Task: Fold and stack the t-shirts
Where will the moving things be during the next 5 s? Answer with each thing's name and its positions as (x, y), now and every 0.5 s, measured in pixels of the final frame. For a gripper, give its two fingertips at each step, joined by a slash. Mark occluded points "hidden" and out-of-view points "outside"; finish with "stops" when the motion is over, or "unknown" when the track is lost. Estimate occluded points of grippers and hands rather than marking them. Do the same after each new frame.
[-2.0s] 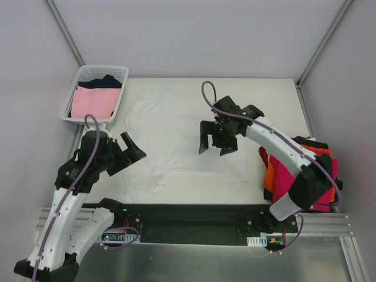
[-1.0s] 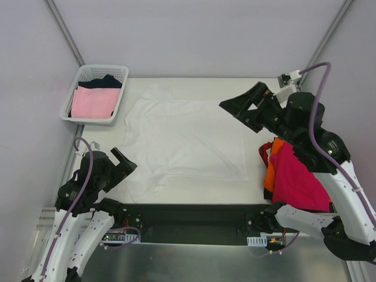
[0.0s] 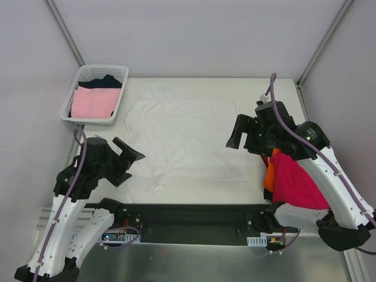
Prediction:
robot's left gripper: (131, 173)/(144, 155) (141, 181)/(156, 163) (125, 185)/(144, 171) (141, 182)/(162, 177) (129, 202)/(149, 192) (124, 201)/(143, 193) (146, 190)/(156, 186) (148, 193)/(161, 188) (154, 192)/(157, 190) (148, 192)/(168, 186) (150, 205)/(170, 200)
robot's right gripper: (228, 144)/(250, 150) (244, 168)/(267, 169) (235, 181)/(258, 180) (216, 161)/(237, 159) (215, 166)/(236, 163) (223, 173)/(244, 169) (218, 168)/(239, 164) (219, 171)/(240, 167) (219, 171)/(240, 167) (224, 177)/(244, 172) (223, 177)/(244, 172)

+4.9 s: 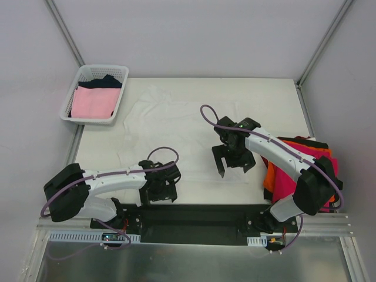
robot's left gripper: (150, 204)/(171, 199) (149, 205)/(169, 199) (150, 196)/(169, 192) (145, 201)/(152, 199) (148, 198)/(158, 195) (151, 191)/(158, 189) (151, 192)/(152, 192) (155, 177)/(156, 177) (149, 181)/(149, 181) (149, 184)/(149, 184) (148, 185)/(149, 185)
robot's right gripper: (223, 176)/(244, 171) (225, 178)/(246, 173) (225, 178)/(246, 173) (225, 179)/(246, 174) (226, 179)/(246, 174) (226, 180)/(247, 175) (226, 180)/(247, 175) (229, 183)/(250, 178) (234, 183)/(255, 183) (230, 185)/(250, 188) (234, 183)/(247, 186)

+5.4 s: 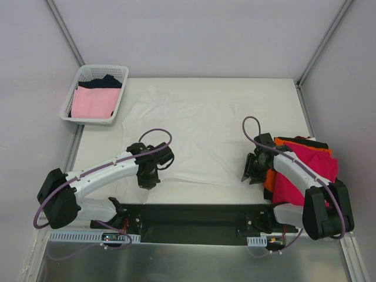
white t-shirt: (177, 144) (177, 144) (177, 144) (177, 144) (178, 142) (179, 139) (180, 135) (182, 132) stops
robot's left gripper: (148, 187)/(148, 187) (148, 187)/(148, 187) (149, 187)/(149, 187) (149, 187)/(149, 187) (149, 186)/(149, 186) (149, 167)/(150, 166) (137, 161)/(137, 161) (142, 144)/(143, 144) (142, 139)/(142, 139) (130, 138)/(149, 137) (131, 139)/(151, 136)
robot's right gripper: (242, 180)/(249, 182) (246, 182)/(248, 182) (245, 185)/(248, 186) (245, 186)/(247, 187) (245, 184)/(245, 184) (247, 169)/(247, 169) (249, 160)/(249, 160) (247, 147)/(247, 147) (241, 140)/(241, 140) (233, 134)/(248, 141) (228, 136)/(230, 137)

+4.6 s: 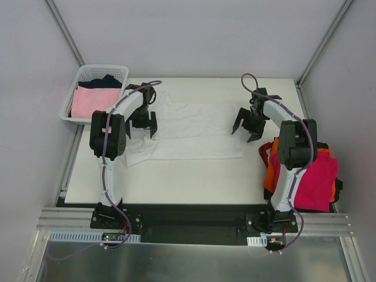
robot's left gripper: (130, 138)/(150, 137) (131, 143)/(151, 140) (131, 154)/(152, 150) (132, 153)/(154, 148) (133, 154)/(154, 150) (129, 153)/(151, 150) (133, 155)/(153, 153) (138, 152)/(153, 150) (136, 149)/(151, 148) (136, 153)/(147, 153) (140, 150)/(144, 150)
robot's right gripper: (233, 133)/(248, 141) (225, 139)/(226, 140) (223, 149)/(224, 149) (227, 156)/(227, 156) (230, 154)/(230, 154) (232, 159)/(233, 159) (225, 124)/(229, 126) (234, 129)/(238, 130) (229, 132)/(233, 133) stops

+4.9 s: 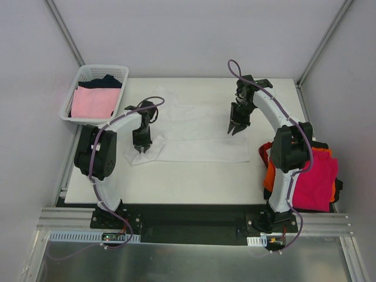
robot's left gripper: (140, 151)/(143, 151) (136, 150)/(142, 149) (142, 145)/(148, 145) (144, 154)/(149, 153) (143, 153)/(148, 152) (145, 150)/(145, 150) (145, 144)/(145, 144) (147, 135)/(147, 134) (140, 130)/(141, 130) (135, 128)/(136, 128) (127, 132)/(146, 130)

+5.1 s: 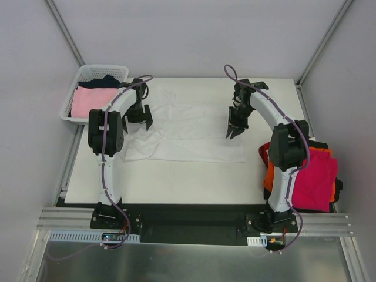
robot's left gripper: (127, 132)/(146, 129) (138, 127)/(158, 125) (149, 145)/(150, 145) (142, 147)/(142, 147) (138, 139)/(139, 139) (136, 127)/(137, 126) (147, 139)/(148, 138) (143, 150)/(144, 150) (136, 149)/(137, 149) (130, 152)/(132, 152) (129, 153)/(131, 153)
robot's right gripper: (227, 137)/(231, 138) (225, 138)/(229, 139) (225, 139)/(229, 140) (225, 139)/(229, 140) (225, 139)/(229, 140) (225, 140)/(229, 141) (222, 144)/(222, 144) (217, 150)/(217, 150) (219, 156)/(219, 156) (230, 151)/(230, 151) (230, 150)/(232, 151)

